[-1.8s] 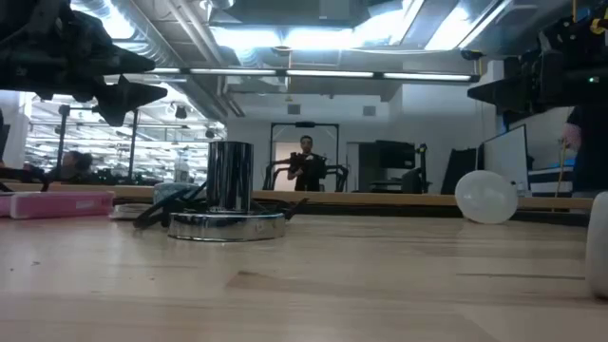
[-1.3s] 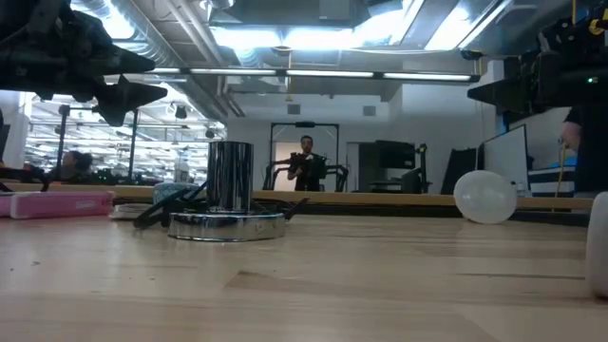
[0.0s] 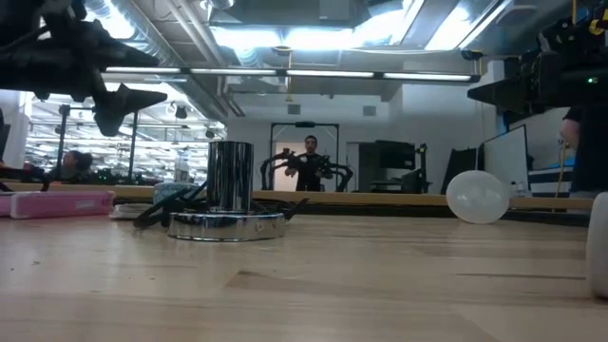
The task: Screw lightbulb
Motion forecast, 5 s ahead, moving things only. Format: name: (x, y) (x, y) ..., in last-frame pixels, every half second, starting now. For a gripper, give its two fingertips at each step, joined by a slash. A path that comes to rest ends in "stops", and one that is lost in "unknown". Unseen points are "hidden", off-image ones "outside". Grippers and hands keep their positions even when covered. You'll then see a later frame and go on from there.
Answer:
robot's left gripper: (167, 97)/(159, 65) (176, 58)/(167, 23) (218, 52)/(217, 22) (238, 64)/(233, 33) (207, 138)/(204, 98) (195, 163)/(193, 126) (171, 196)/(181, 177) (154, 206)/(170, 201) (151, 195)/(170, 197) (182, 173)/(194, 149) (169, 203)/(182, 189)

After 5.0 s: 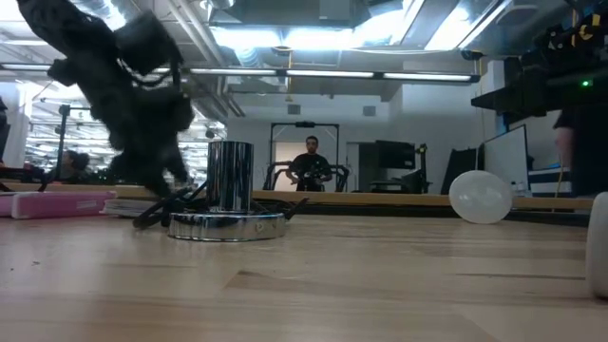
chrome lamp base with black cord: (228, 198) (228, 198) (228, 198) (228, 198) (228, 198) (228, 198) (230, 198) (241, 198) (252, 198) stops
thin notebook: (162, 209) (174, 208) stops
robot's left gripper: (169, 203)/(182, 189) (161, 209)/(184, 205) (224, 173)/(230, 149) (223, 157)/(221, 128) (235, 161)/(230, 136) (232, 174)/(227, 152) (233, 174)/(228, 153) (244, 171)/(243, 156) (268, 155)/(269, 146) (301, 103)/(301, 89) (267, 134)/(262, 119)

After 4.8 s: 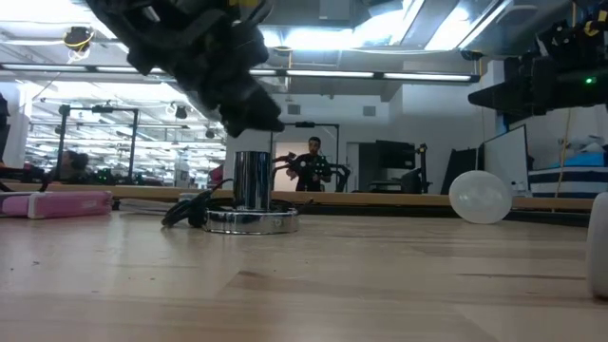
chrome lamp base with black cord: (252, 198) (252, 198) (250, 198) (275, 198) (286, 199) stops
robot's left gripper: (276, 130)/(272, 116) (266, 133)/(260, 118) (247, 152)/(242, 139) (288, 158)/(286, 148) (299, 142)/(299, 132) (313, 105)/(313, 91) (314, 103)/(314, 89) (312, 107)/(313, 95) stops
robot's right gripper: (467, 99)/(469, 101) (468, 100)/(469, 102) (468, 100)/(469, 102) (468, 101)/(469, 102) (468, 101)/(469, 102) (468, 103)/(471, 104) (469, 103)/(472, 104) (479, 68)/(485, 66) (472, 100)/(478, 96) (469, 131)/(478, 127) (473, 158)/(484, 158)

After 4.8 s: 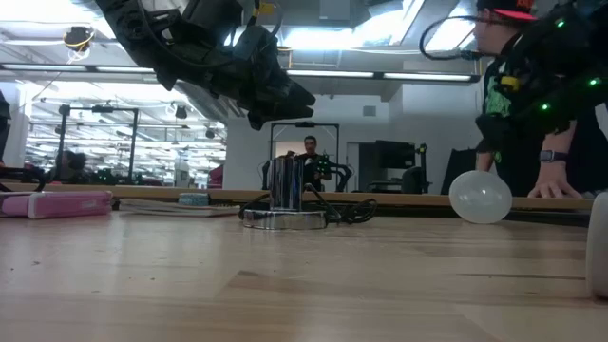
white light bulb: (481, 198) (481, 198) (481, 198) (465, 197) (437, 198) (419, 200) (418, 200) (408, 200) (398, 199) (385, 199) (383, 199)
robot's left gripper: (311, 110)/(312, 99) (311, 110)/(312, 99) (311, 110)/(312, 99) (311, 110)/(312, 99) (311, 110)/(312, 99) (311, 110)/(312, 99) (311, 109)/(312, 99) (303, 125)/(304, 116) stops
robot's right gripper: (476, 150)/(487, 147) (475, 159)/(487, 161) (482, 184)/(494, 184) (477, 204)/(489, 204) (447, 188)/(455, 192) (432, 163)/(436, 160) (432, 174)/(435, 171) (426, 206)/(428, 204) (412, 206)/(414, 205) (400, 206)/(401, 205) (404, 209)/(406, 203)

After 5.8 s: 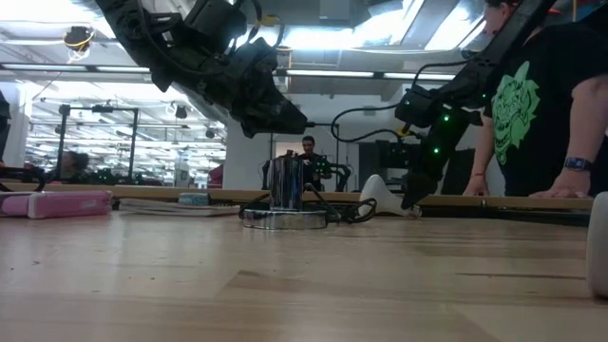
white light bulb: (385, 199) (383, 199) (380, 198) (376, 198) (355, 197) (351, 197) (350, 197) (347, 196) (345, 194) (339, 187) (321, 148)
robot's left gripper: (302, 127)/(304, 119) (302, 128)/(304, 119) (302, 129)/(304, 122) (300, 133)/(302, 126) (298, 136)/(299, 130) (296, 139)/(298, 132) (296, 139)/(298, 132) (296, 139)/(298, 132) (296, 139)/(298, 132) (297, 137)/(299, 130) (303, 118)/(305, 111)
robot's right gripper: (403, 209)/(405, 203) (399, 210)/(401, 202) (385, 201)/(386, 195) (377, 214)/(376, 209) (362, 197)/(362, 197) (361, 198)/(360, 198) (360, 202)/(359, 200) (351, 207)/(350, 206) (353, 208)/(352, 207) (345, 200)/(344, 198) (324, 158)/(323, 158)

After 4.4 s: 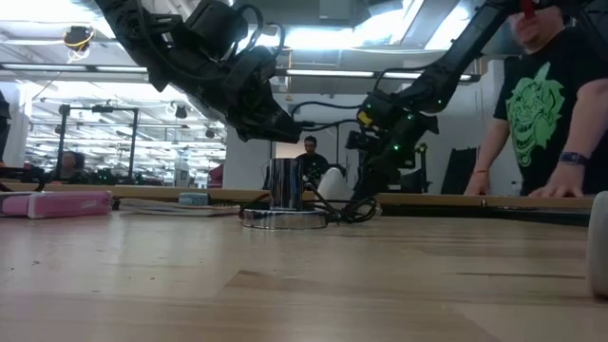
white light bulb: (343, 194) (321, 158) (320, 111) (326, 32) hidden hidden (401, 19) (395, 22) (389, 25) (383, 28) (384, 45)
robot's left gripper: (297, 137)/(299, 130) (303, 127)/(305, 119) (279, 97)/(282, 89) (265, 105)/(267, 98) stops
robot's right gripper: (349, 205)/(348, 204) (325, 167)/(325, 166) (329, 118)/(327, 120) (337, 19)/(336, 24) outside outside (422, 23)/(407, 37) (416, 63)/(400, 76) (369, 51)/(355, 60) (398, 38)/(382, 48) (402, 47)/(380, 54)

